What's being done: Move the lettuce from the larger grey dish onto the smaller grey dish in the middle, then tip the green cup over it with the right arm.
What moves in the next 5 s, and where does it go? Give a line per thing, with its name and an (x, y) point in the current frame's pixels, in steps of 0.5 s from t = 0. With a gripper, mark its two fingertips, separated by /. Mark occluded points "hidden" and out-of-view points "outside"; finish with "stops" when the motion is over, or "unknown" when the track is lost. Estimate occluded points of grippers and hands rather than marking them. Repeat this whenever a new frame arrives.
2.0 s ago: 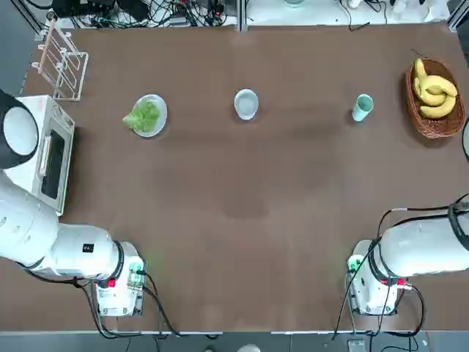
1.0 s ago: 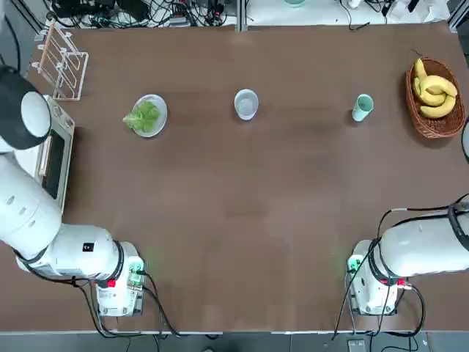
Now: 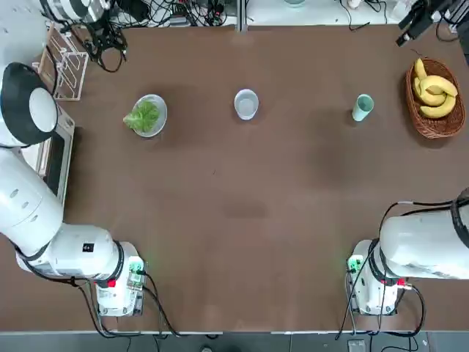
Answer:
green lettuce leaf: (143, 117) (143, 117) (143, 117) (143, 117) (143, 117) (158, 90) (179, 71) (226, 80) (241, 95) (244, 99) (243, 101)
left gripper: (125, 57)/(100, 63) (135, 86)/(115, 95) (138, 95)/(123, 102) (140, 103)/(130, 109) (143, 112)/(138, 115) (158, 82)/(153, 85) (179, 61)/(174, 62) (225, 72)/(221, 73) (238, 87)/(234, 89) (242, 91)/(237, 94) (242, 93)/(234, 96)
right gripper: (398, 45)/(401, 27) (399, 67)/(396, 47) (395, 82)/(391, 60) (390, 96)/(387, 73) (385, 111)/(383, 87) (381, 115)/(379, 92) (377, 118)/(376, 96) (375, 116)/(374, 93) (373, 117)/(371, 94) (368, 118)/(367, 95) (364, 118)/(364, 95)

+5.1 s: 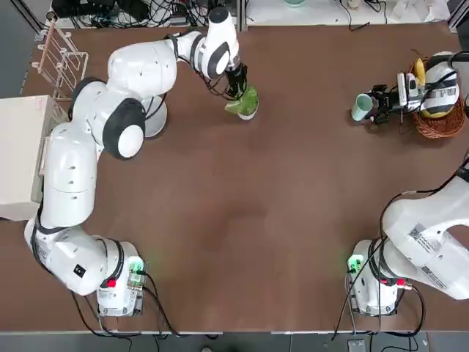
green cup: (362, 107) (362, 107) (361, 106) (351, 95) (339, 77) (322, 66) (302, 62) (280, 63) (265, 78) (262, 86) (259, 94)
left gripper: (243, 93)/(234, 96) (240, 76)/(226, 91) (202, 28)/(189, 43) (150, 11)/(138, 19) outside (93, 15)/(76, 19) (98, 24)/(77, 27) stops
right gripper: (363, 118)/(363, 95) (360, 120)/(361, 97) (357, 118)/(358, 97) (348, 105)/(350, 86) (336, 87)/(337, 68) (319, 76)/(320, 58) (299, 72)/(301, 54) (276, 73)/(280, 56) (262, 88)/(267, 72) (259, 95)/(264, 80) (256, 103)/(261, 87)

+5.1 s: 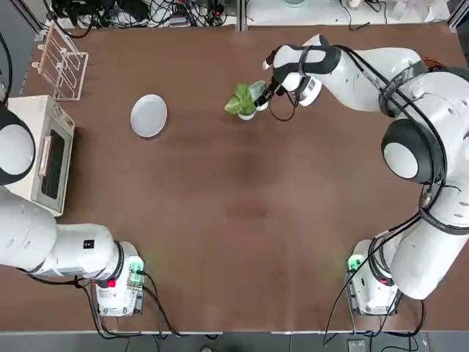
green cup: (259, 95) (259, 97) (259, 98) (257, 101) (254, 104) (253, 106) (252, 108) (252, 110) stops
right gripper: (255, 104)/(260, 89) (255, 105)/(260, 90) (254, 105)/(259, 91) (252, 108)/(256, 94) (249, 110)/(253, 96) (247, 111)/(252, 97) (246, 113)/(253, 100) (245, 114)/(254, 101) (245, 115)/(254, 102) (244, 115)/(254, 104) (244, 114)/(255, 106)

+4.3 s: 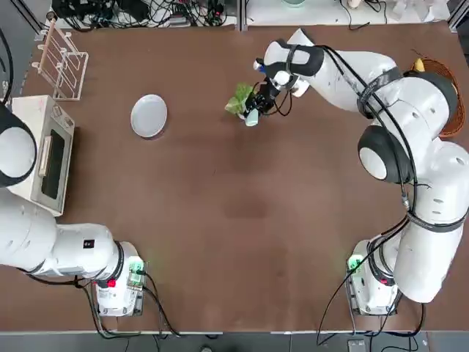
green cup: (251, 111) (251, 112) (251, 112) (251, 112) (251, 110) (251, 108) (285, 99) (319, 90) (351, 99) (365, 116) (367, 124)
right gripper: (245, 115)/(254, 103) (244, 114)/(255, 105) (243, 113)/(256, 108) (243, 112)/(257, 110) (243, 109)/(258, 109) (243, 107)/(259, 109) (280, 104)/(290, 95) (318, 101)/(321, 81) (349, 112)/(350, 89) (362, 128)/(363, 106) (364, 136)/(365, 113)

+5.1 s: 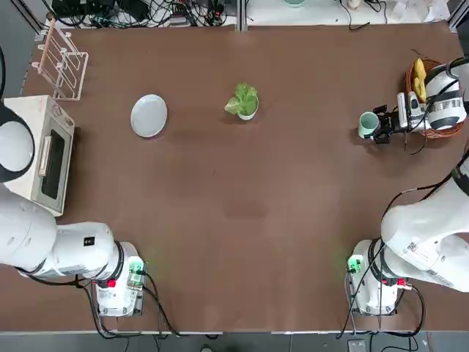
right gripper: (365, 137)/(366, 114) (372, 131)/(372, 108) (379, 125)/(378, 101) (385, 119)/(384, 95) (382, 97)/(384, 77) (375, 73)/(381, 59) (373, 58)/(379, 48) (371, 40)/(374, 30) (366, 17)/(372, 9) (371, 8)/(394, 6) (393, 10)/(421, 7)

